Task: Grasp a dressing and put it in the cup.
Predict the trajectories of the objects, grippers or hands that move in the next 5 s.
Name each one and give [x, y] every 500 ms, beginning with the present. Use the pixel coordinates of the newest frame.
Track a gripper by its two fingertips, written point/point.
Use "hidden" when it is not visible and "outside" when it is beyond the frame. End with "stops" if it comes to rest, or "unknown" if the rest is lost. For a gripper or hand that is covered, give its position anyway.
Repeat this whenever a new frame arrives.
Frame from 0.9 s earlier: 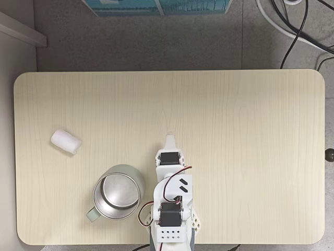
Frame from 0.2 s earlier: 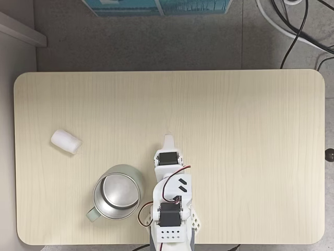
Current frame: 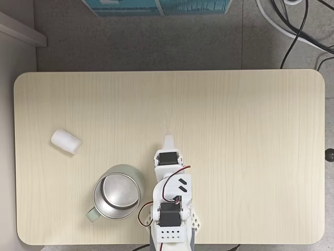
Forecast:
white gauze roll: [66, 142] [66, 142] [66, 142] [66, 142] [66, 142] [66, 142] [66, 142] [67, 140] [63, 137] [68, 157] [95, 182]
white robot gripper: [169, 132]/[169, 134] [174, 130]/[176, 132] [147, 132]/[151, 131] [96, 141]/[100, 137] [74, 147]/[82, 134] [64, 151]/[71, 131] [63, 150]/[71, 128] [64, 146]/[73, 130] [61, 144]/[69, 130] [67, 164]/[75, 152] [94, 190]/[101, 177]

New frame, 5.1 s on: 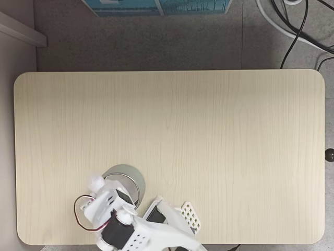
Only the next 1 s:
white gauze roll: [101, 187] [113, 194] [114, 201]
white robot gripper: [100, 195]/[108, 183] [113, 201]/[120, 189] [114, 208]/[120, 196]

